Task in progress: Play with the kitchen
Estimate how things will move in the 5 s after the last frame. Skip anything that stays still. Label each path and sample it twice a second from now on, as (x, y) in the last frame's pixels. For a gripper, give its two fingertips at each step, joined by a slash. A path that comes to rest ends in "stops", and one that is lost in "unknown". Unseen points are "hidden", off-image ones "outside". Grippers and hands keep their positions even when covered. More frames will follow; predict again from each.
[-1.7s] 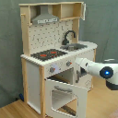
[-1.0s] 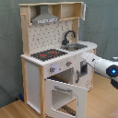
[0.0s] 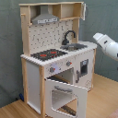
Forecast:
gripper: (97, 40)/(104, 48) (104, 29)/(110, 38) (112, 18)/(116, 29) (115, 13)/(116, 24) (115, 10)/(116, 22) (116, 7)/(116, 18) (112, 5)/(113, 17) (107, 4)/(108, 15) (100, 7)/(101, 17) (94, 7)/(96, 18) (88, 7)/(90, 17)

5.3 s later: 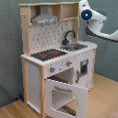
white toy microwave door: (80, 11) (77, 11) (75, 11) (73, 11) (72, 11) stops
gripper: (84, 7)/(87, 17) (79, 8)/(81, 18) (74, 7)/(77, 17) (71, 5)/(74, 15) (66, 6)/(70, 16) (65, 7)/(69, 17) (66, 10)/(69, 20) (67, 13)/(69, 24) (69, 18)/(70, 28) (72, 24)/(72, 33) (74, 29)/(74, 37)

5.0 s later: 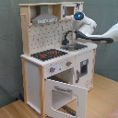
gripper: (74, 29)/(74, 37) (73, 35)/(73, 43) (73, 40)/(74, 47) (73, 42)/(74, 48) (72, 44)/(74, 50) (71, 46)/(74, 51) (70, 47)/(73, 52) (69, 48)/(72, 52) (69, 48)/(72, 53) (69, 49)/(72, 53) (70, 51)/(70, 51)

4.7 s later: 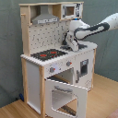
small silver pot: (71, 48) (71, 48) (70, 46) (69, 43) (67, 40) (63, 42) (58, 44) (53, 45) (49, 46) (46, 47) (44, 48)
gripper: (69, 49)/(72, 53) (71, 52)/(71, 52) (73, 51)/(73, 51) (72, 47)/(72, 47) (71, 42)/(71, 42) (67, 44)/(67, 44) (63, 47)/(63, 47) (59, 49)/(59, 49) (55, 49)/(55, 49) (51, 50)/(51, 50) (50, 51)/(50, 51)

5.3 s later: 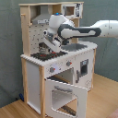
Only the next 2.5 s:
small silver pot: (44, 48) (43, 51) stops
gripper: (49, 52)/(49, 52) (48, 54)/(48, 54) (46, 54)/(46, 55) (44, 51)/(48, 55) (44, 46)/(49, 50) (48, 44)/(53, 48)

